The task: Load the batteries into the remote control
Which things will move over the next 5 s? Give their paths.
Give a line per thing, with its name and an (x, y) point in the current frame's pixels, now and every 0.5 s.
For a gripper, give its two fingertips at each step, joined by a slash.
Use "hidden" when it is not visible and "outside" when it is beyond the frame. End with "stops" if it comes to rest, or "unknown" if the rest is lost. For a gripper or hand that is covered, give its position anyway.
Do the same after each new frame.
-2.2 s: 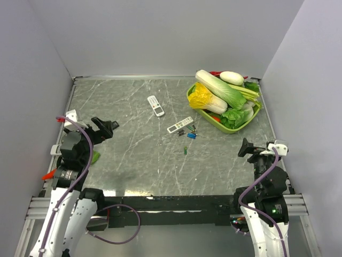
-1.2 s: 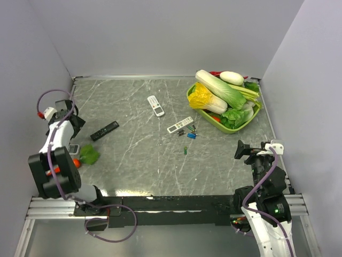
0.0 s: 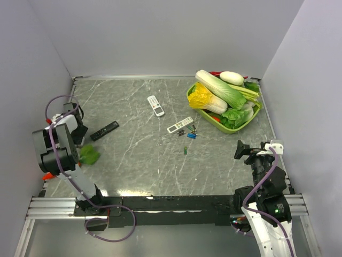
white remote control: (72, 142) (90, 131) (110, 122) (142, 124) (165, 137) (173, 137) (175, 140) (175, 142) (176, 144) (177, 147) (177, 147)
robot's left gripper: (75, 146)/(82, 137) (93, 136)/(101, 129) (108, 123)/(118, 118) (142, 137)/(151, 134) (159, 146)/(163, 145) (166, 149)/(169, 148) (167, 152)/(169, 152) (167, 154)/(169, 154) (160, 148)/(172, 152) (161, 151)/(178, 157) (173, 152)/(176, 153)
robot's right gripper: (239, 140)/(260, 141) (239, 140)/(260, 141) (239, 140)/(260, 141) (237, 142)/(257, 139) (199, 148)/(207, 148) (180, 145)/(182, 148) (172, 139)/(173, 143) (172, 137)/(173, 138) (175, 134)/(178, 138) (176, 141)/(181, 147) (175, 142)/(180, 148)

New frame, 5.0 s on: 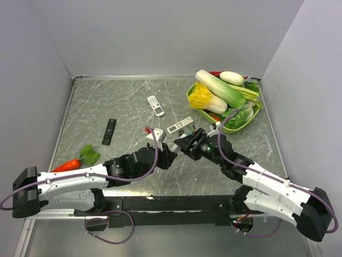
white remote control: (177, 147) (176, 155) (170, 170) (168, 172) (168, 169) (168, 169) (170, 168) (171, 168) (173, 171) stops
white battery cover: hidden (180, 146) (175, 161) (174, 163) (174, 159) (175, 158) (177, 157) (178, 157) (181, 160) (183, 164) (183, 165)
robot's left gripper: (172, 152)/(176, 153) (172, 161)/(174, 161) (166, 174)/(169, 173) (165, 175)/(167, 175) (164, 173)/(165, 173) (166, 173)/(167, 172) (167, 172)/(167, 171) (168, 172)/(168, 172) (168, 173)/(169, 172) (170, 178)/(171, 176) (169, 180)/(171, 178)
robot's right gripper: (175, 141)/(179, 147) (181, 141)/(190, 146) (179, 157)/(193, 152) (173, 168)/(185, 161) (178, 162)/(185, 157) (176, 160)/(179, 156) (177, 156)/(177, 156) (179, 157)/(180, 156) (179, 158)/(180, 157) (183, 164)/(184, 164) (184, 167)/(186, 167)

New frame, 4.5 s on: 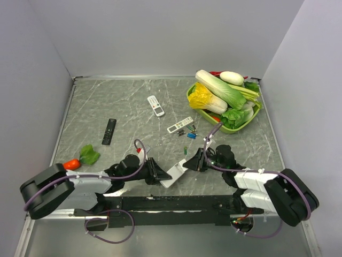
white remote control: (174, 173) (173, 171) (172, 168) (171, 165) (171, 164) (171, 157) (167, 147) (162, 142) (159, 139) (156, 136) (152, 137)
robot's left gripper: (170, 178)/(171, 177) (169, 180)/(171, 178) (162, 175)/(163, 174) (167, 167)/(168, 167) (168, 167)/(169, 168) (163, 160)/(170, 163) (155, 148)/(164, 149) (153, 143)/(159, 142) (155, 136)/(159, 135) stops
robot's right gripper: (183, 164)/(185, 164) (184, 167)/(186, 167) (186, 160)/(197, 162) (183, 156)/(192, 152) (180, 159)/(184, 155) (181, 155)/(182, 155) (181, 144)/(181, 143) (173, 143)/(174, 143) (169, 146)/(169, 146) (167, 141)/(167, 142) (163, 144)/(164, 144)

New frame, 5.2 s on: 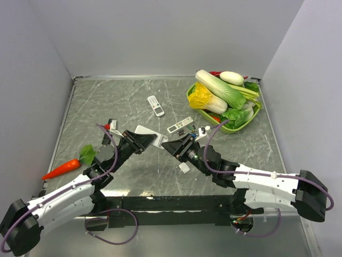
white remote control: (151, 137) (143, 130) (141, 126) (139, 131) (138, 135) (136, 134) (135, 134) stops
black battery: (182, 134) (182, 134) (182, 134) hidden hidden hidden hidden hidden hidden hidden (174, 149)
robot's left gripper: (154, 135)/(155, 134) (146, 129)/(148, 129) (144, 126)/(145, 126) (143, 134)/(145, 135) (141, 135)/(143, 136) (139, 133)/(141, 135) (138, 132)/(140, 134) stops
robot's right gripper: (162, 143)/(166, 147) (176, 139)/(190, 141) (185, 142)/(201, 141) (183, 146)/(194, 145) (179, 141)/(189, 139) (177, 136)/(189, 133) (177, 136)/(188, 132) (178, 136)/(185, 133) (172, 147)/(178, 142) (170, 154)/(178, 145) (170, 153)/(181, 145)

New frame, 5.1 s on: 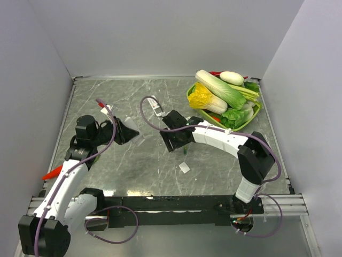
white remote control: (134, 132) (133, 132) (133, 132) (133, 132) (133, 135) (132, 140) (128, 138) (126, 136) stops
black battery: (174, 149) (174, 149) (174, 149) (174, 150) (174, 150) hidden (147, 139) (141, 138) (140, 138) stops
robot's left gripper: (136, 131)/(138, 132) (136, 131)/(138, 132) (136, 131)/(138, 132) (136, 131)/(138, 132) (136, 133)/(138, 134) (136, 139)/(137, 139) (132, 134)/(132, 134) (131, 133)/(131, 133) stops
robot's right gripper: (170, 149)/(181, 144) (172, 145)/(178, 146) (175, 148)/(178, 149) (175, 147)/(177, 148) (178, 147)/(178, 147) (165, 131)/(165, 131) (147, 132)/(147, 132) (141, 132)/(141, 132) (141, 131)/(141, 131) (140, 132)/(140, 132) (139, 133)/(139, 133)

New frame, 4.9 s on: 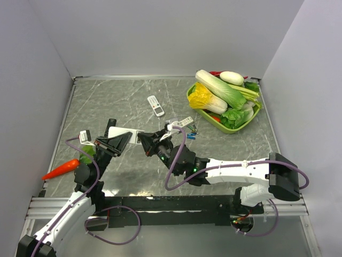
robot's right gripper: (139, 133)/(139, 133) (138, 133)/(139, 133) (135, 134)/(139, 133) (138, 133)/(139, 133) (138, 133)/(139, 132) (137, 132)/(138, 131) (135, 132)/(136, 132) (135, 132)/(136, 132) (132, 134)/(138, 132) (132, 132)/(140, 130) (135, 134)/(145, 129)

